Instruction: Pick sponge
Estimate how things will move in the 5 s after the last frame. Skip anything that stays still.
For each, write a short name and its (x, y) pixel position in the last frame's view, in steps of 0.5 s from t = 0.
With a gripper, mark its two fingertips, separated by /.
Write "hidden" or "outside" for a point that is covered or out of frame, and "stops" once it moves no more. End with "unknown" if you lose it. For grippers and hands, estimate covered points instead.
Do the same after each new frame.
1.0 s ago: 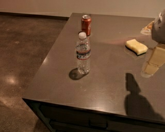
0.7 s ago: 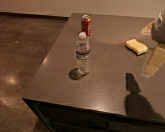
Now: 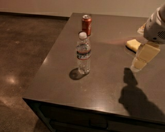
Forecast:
yellow sponge: (136, 47) (136, 47) (136, 47) (136, 47) (136, 47) (136, 47) (136, 47) (136, 47) (137, 47) (134, 46) (128, 43)
robot gripper: (134, 70)/(138, 31) (127, 61)/(138, 32) (125, 54)/(140, 34) (126, 52)/(141, 36) (128, 51)/(141, 39) (127, 51)/(141, 40) (128, 51)/(141, 41) (128, 51)/(141, 42) (131, 50)/(138, 44) (129, 48)/(135, 43) (123, 46)/(129, 40)

